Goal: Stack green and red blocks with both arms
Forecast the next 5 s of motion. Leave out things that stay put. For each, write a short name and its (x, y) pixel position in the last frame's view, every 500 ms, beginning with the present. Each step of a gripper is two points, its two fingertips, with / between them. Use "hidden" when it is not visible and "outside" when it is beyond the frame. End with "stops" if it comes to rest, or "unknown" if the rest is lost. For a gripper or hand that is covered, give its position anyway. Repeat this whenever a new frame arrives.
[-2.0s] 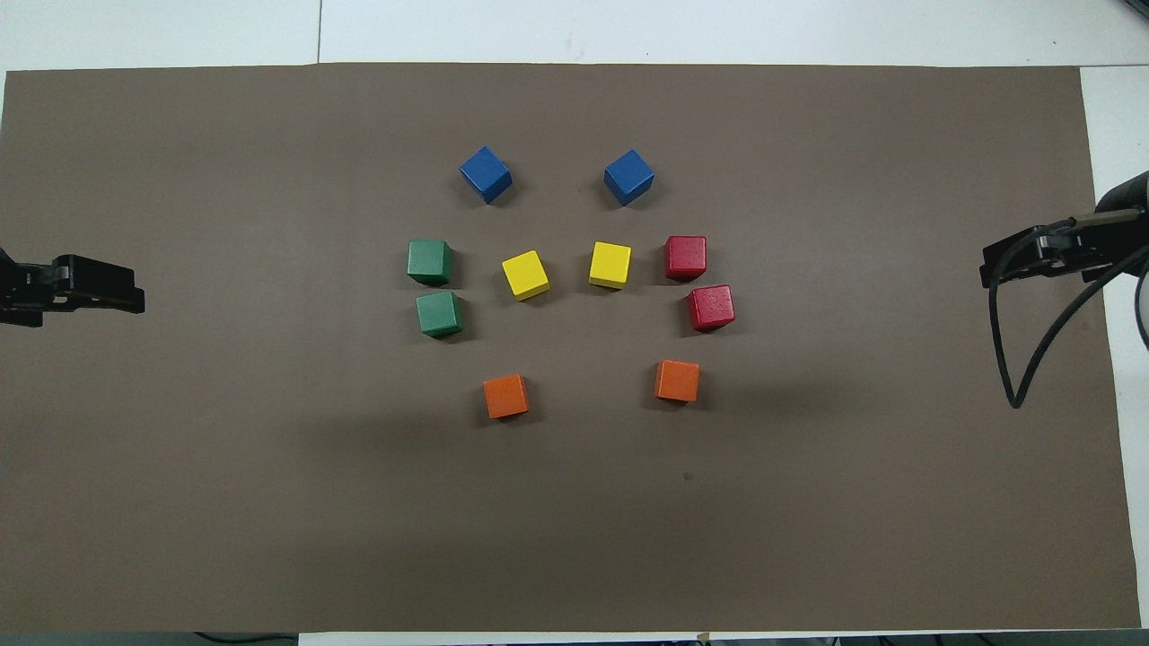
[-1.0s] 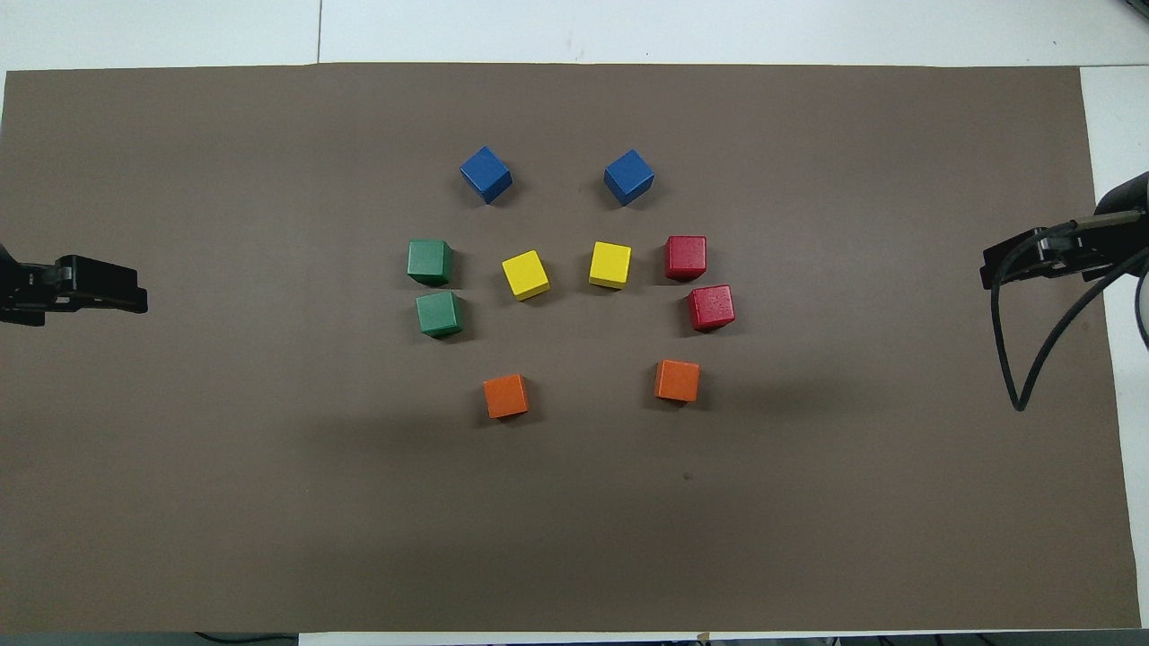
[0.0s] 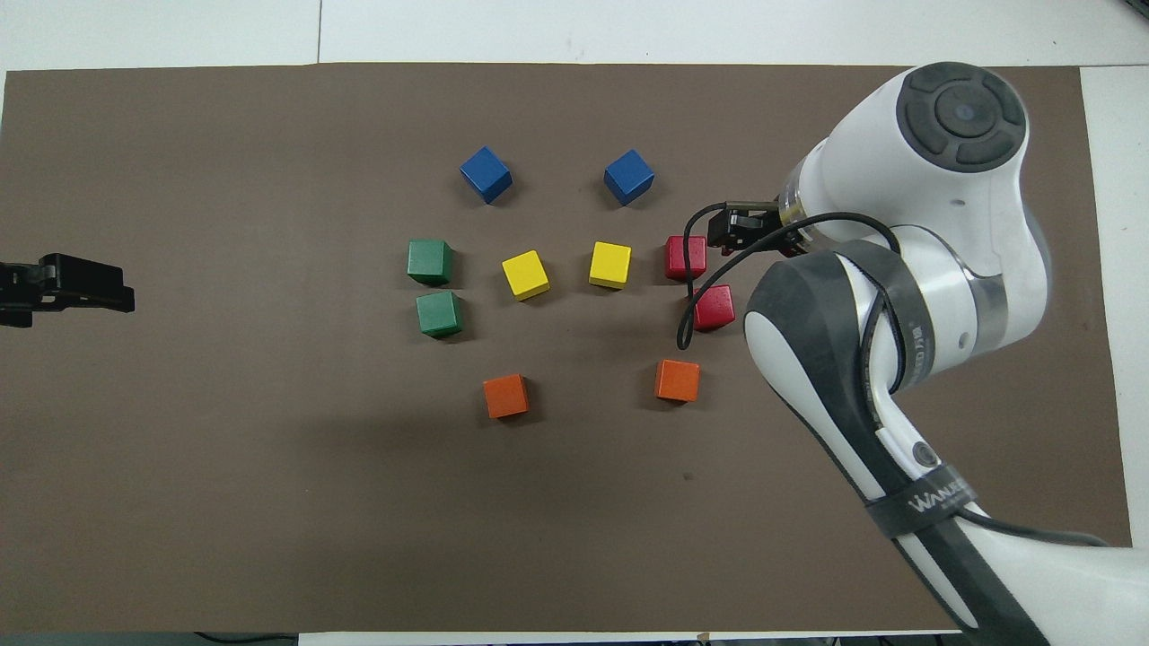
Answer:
red block: (711, 307) (711, 307) (711, 307) (711, 307) (711, 307) (711, 307) (711, 307) (722, 301) (820, 261) (929, 257) (911, 266)
robot's left gripper: (121, 299)/(24, 315) (125, 291)/(28, 307) (251, 280)/(162, 286) (416, 305)/(340, 309) (459, 310)/(390, 317) (477, 316)/(413, 325) (482, 318)/(420, 329) (483, 316)/(423, 327) (478, 309)/(417, 318) (475, 307)/(420, 314) (465, 313)/(430, 316)
robot's right gripper: (810, 253)/(732, 245) (782, 271)/(711, 267) (773, 279)/(703, 283) (765, 288)/(697, 293) (757, 290)/(692, 295) (748, 293)/(686, 297) (739, 301)/(677, 307) (726, 303)/(690, 307) (859, 249)/(819, 251) (951, 250)/(913, 254) (933, 258)/(896, 262)

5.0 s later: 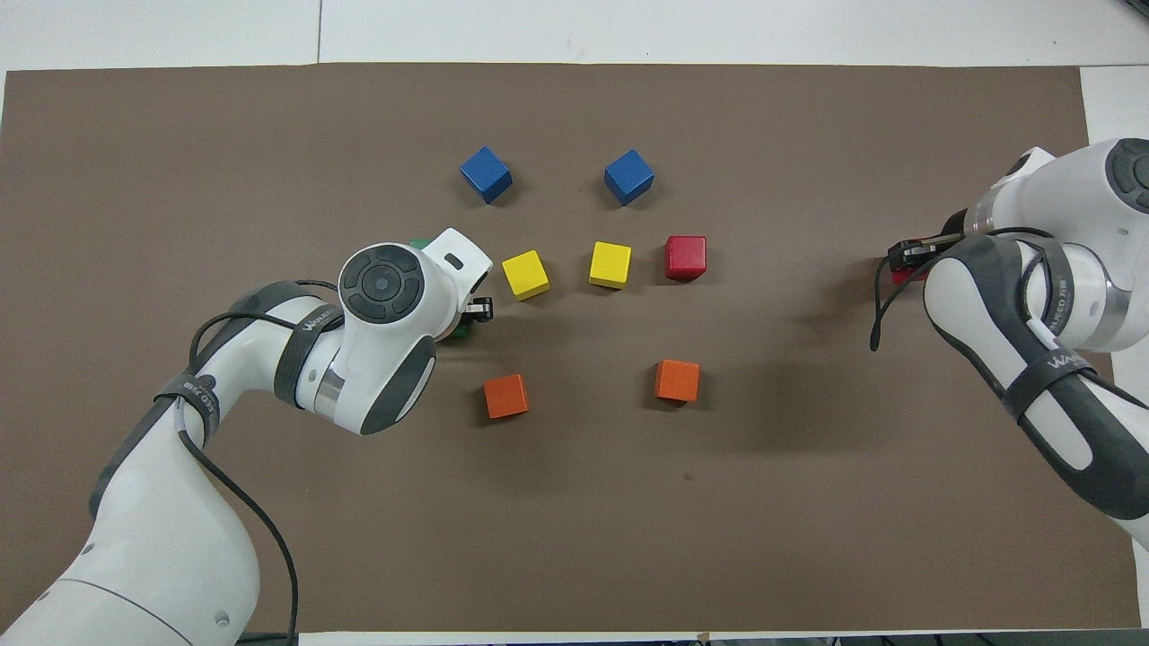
green block: (449, 318) (415, 310) (319, 298) (218, 311) (174, 344) (173, 357) (182, 359) stops
robot's left gripper: (465, 313)/(430, 316) (450, 308)/(414, 312) (347, 288)/(307, 292) (204, 307)/(163, 310) (175, 343)/(136, 345) (195, 352)/(157, 352) (202, 354)/(165, 354) (207, 356)/(170, 354) (214, 356)/(152, 350) (189, 287)/(117, 278) (345, 247)/(276, 237)
robot's right gripper: (934, 258)/(897, 262) (928, 264)/(892, 268) (924, 264)/(888, 268) (921, 267)/(886, 271) (938, 265)/(877, 272) (969, 244)/(901, 252) (852, 206)/(776, 206) (764, 218)/(693, 210) (742, 218)/(673, 211) (730, 233)/(665, 226) (725, 243)/(663, 237)

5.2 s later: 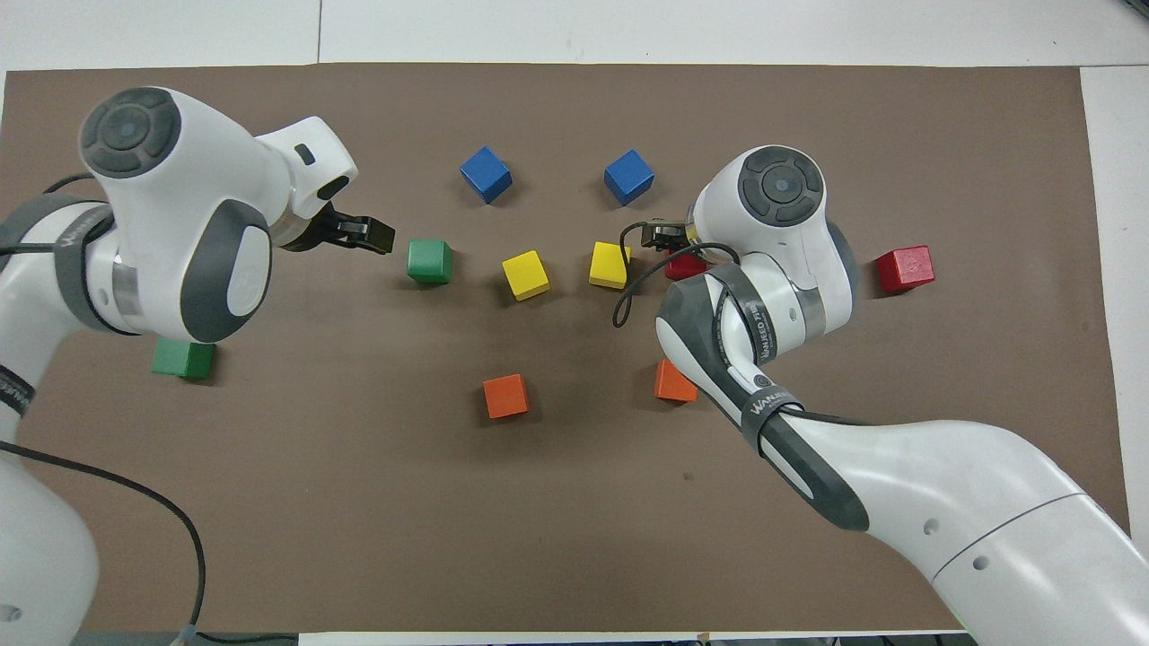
green block: (429, 260) (429, 260) (429, 260) (430, 262) (406, 255) (283, 259) (158, 294) (126, 327) (145, 342) (155, 347) (156, 348)
red block: (686, 257) (689, 257) (745, 244) (897, 226) (932, 246) (924, 258) stops
robot's left gripper: (381, 242)/(313, 232) (447, 249)/(385, 239) (458, 249)/(397, 239) (459, 267)/(403, 256) (441, 266)/(407, 260) (308, 253)/(266, 251) (168, 305)/(126, 301) (148, 334)/(108, 330) (171, 346)/(133, 342) stops
robot's right gripper: (725, 247)/(663, 241) (720, 253)/(665, 247) (735, 245)/(699, 243) (940, 212)/(896, 217) (952, 234)/(912, 238) (944, 246)/(906, 253) (952, 248)/(914, 255) (949, 248)/(911, 255) (942, 250)/(904, 257) stops

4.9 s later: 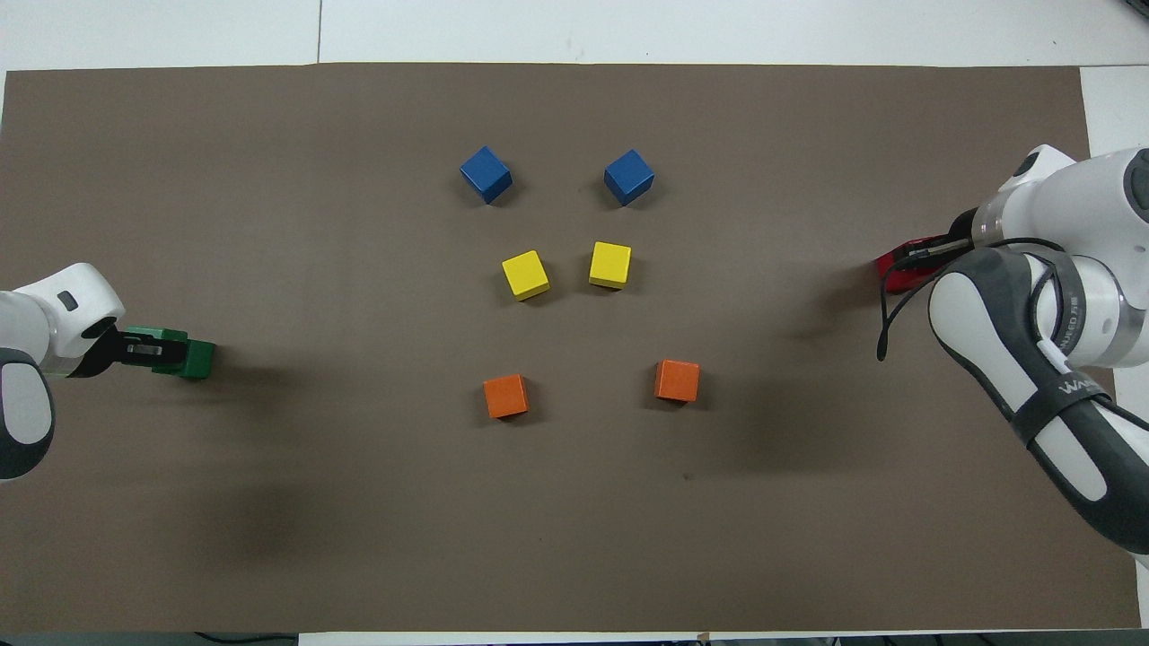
robot's left gripper: (177, 349)/(138, 345) (177, 349)/(138, 345) (184, 350)/(126, 344) (185, 343)/(118, 336) (148, 302)/(74, 293) (111, 286)/(30, 276) (79, 285)/outside (68, 288)/outside (85, 286)/outside stops
robot's right gripper: (939, 252)/(902, 259) (942, 255)/(904, 261) (942, 255)/(904, 261) (944, 254)/(903, 261) (961, 251)/(895, 261) (1006, 233)/(932, 244) (1083, 270)/(994, 281) (1100, 280)/(1008, 289) stops

